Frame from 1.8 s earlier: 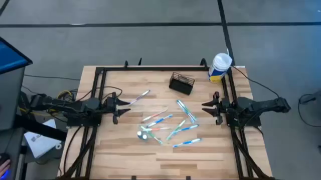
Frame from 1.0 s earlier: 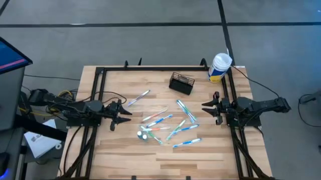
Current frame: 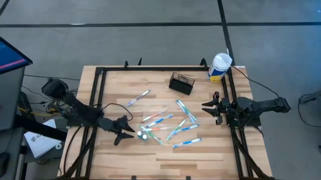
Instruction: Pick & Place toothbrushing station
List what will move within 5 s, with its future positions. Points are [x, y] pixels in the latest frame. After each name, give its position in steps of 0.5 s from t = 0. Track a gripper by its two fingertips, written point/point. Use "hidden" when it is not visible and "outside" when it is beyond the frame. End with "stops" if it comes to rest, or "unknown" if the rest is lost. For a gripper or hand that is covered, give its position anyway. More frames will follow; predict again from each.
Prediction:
small teal toothpaste with white cap: [140, 135] [140, 135] [140, 135] [140, 135] [140, 135] [140, 133] [139, 132] [139, 123] [146, 114] [155, 114] [157, 116]
robot's left gripper: [135, 133]/[134, 138] [137, 135]/[137, 140] [139, 132]/[139, 139] [141, 131]/[141, 138] [143, 133]/[143, 140] [142, 134]/[142, 137] [141, 135]/[142, 137] [140, 125]/[141, 127] [147, 115]/[147, 117] [156, 117]/[156, 119] [155, 117]/[155, 119]
robot's right gripper: [202, 108]/[202, 105] [202, 108]/[202, 105] [202, 108]/[202, 105] [202, 108]/[202, 105] [202, 108]/[202, 105] [202, 108]/[202, 105] [202, 108]/[202, 105] [201, 107]/[201, 104] [191, 105]/[191, 101] [176, 108]/[175, 104] [165, 113]/[164, 109]

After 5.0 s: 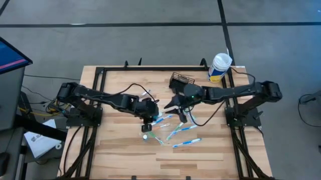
small teal toothpaste with white cap: [157, 116] [157, 116] [157, 116] [157, 116] [158, 115] [158, 114] [158, 114] [158, 114] [158, 114] [159, 113] [163, 107]
robot's left gripper: [155, 117]/[155, 119] [154, 118]/[154, 120] [154, 117]/[154, 119] [154, 116]/[154, 118] [154, 114]/[154, 117] [154, 114]/[155, 116] [155, 114]/[155, 117] [155, 114]/[155, 117] [154, 114]/[155, 117] [155, 115]/[155, 117] [153, 110]/[153, 114]
robot's right gripper: [165, 113]/[164, 109] [159, 117]/[158, 113] [158, 119]/[157, 115] [159, 120]/[158, 114] [159, 118]/[157, 112] [157, 117]/[156, 112] [154, 118]/[154, 113] [154, 117]/[153, 113] [156, 119]/[155, 113] [155, 117]/[155, 115] [159, 115]/[158, 113]

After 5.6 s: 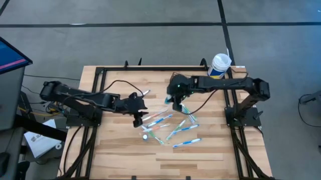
small teal toothpaste with white cap: [168, 100] [174, 91] [179, 83] [182, 79] [181, 81] [180, 82] stops
robot's right gripper: [169, 100]/[169, 98] [178, 86]/[179, 84] [182, 79]/[183, 77] [182, 78]/[183, 76] [181, 79]/[182, 78] [178, 83]/[179, 82] stops

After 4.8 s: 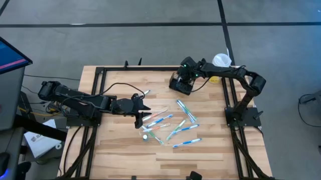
robot's left gripper: [151, 109]/[151, 113] [151, 109]/[152, 113] [151, 109]/[152, 113] [151, 109]/[152, 113] [151, 109]/[151, 113] [150, 116]/[150, 120] [141, 129]/[142, 132] [139, 137]/[140, 140] [142, 145]/[143, 148] [144, 145]/[144, 147] [144, 142]/[145, 147]
robot's right gripper: [178, 84]/[179, 82] [177, 85]/[179, 81] [177, 84]/[179, 81] [177, 83]/[179, 80] [178, 83]/[179, 80] [177, 89]/[178, 86] [178, 92]/[179, 89] stops

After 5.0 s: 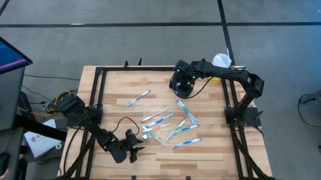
small teal toothpaste with white cap: [145, 138] [146, 136] [147, 135] [148, 135] [149, 134] [149, 134] [152, 130] [156, 124] [160, 119] stops
robot's left gripper: [144, 142]/[145, 147] [145, 137]/[147, 142] [145, 135]/[146, 140] [148, 132]/[150, 138] [150, 133]/[151, 136] [150, 135]/[150, 136] [151, 132]/[151, 134] [158, 124]/[158, 126] [161, 121]/[161, 122] stops
robot's right gripper: [178, 92]/[179, 89] [178, 92]/[179, 89] [178, 92]/[179, 89] [178, 92]/[179, 89] [178, 92]/[179, 89] [177, 93]/[177, 89] [170, 103]/[169, 99] [167, 113]/[166, 109] [164, 116]/[164, 112] [161, 119]/[160, 115] [160, 121]/[159, 117]

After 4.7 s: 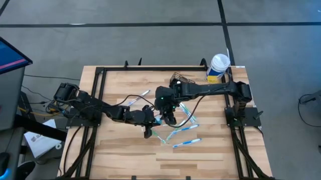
small teal toothpaste with white cap: [158, 120] [159, 120] [159, 119] [158, 119] [158, 120] [158, 119] [158, 119] [163, 112] [170, 101] [176, 89] [183, 80]
robot's right gripper: [161, 120]/[160, 116] [160, 122]/[158, 117] [159, 122]/[157, 116] [158, 122]/[157, 117] [157, 124]/[156, 120] [157, 123]/[157, 120] [158, 123]/[158, 121] [162, 116]/[162, 113] [169, 99]/[169, 96] [174, 89]/[174, 87] [181, 81]/[182, 79]

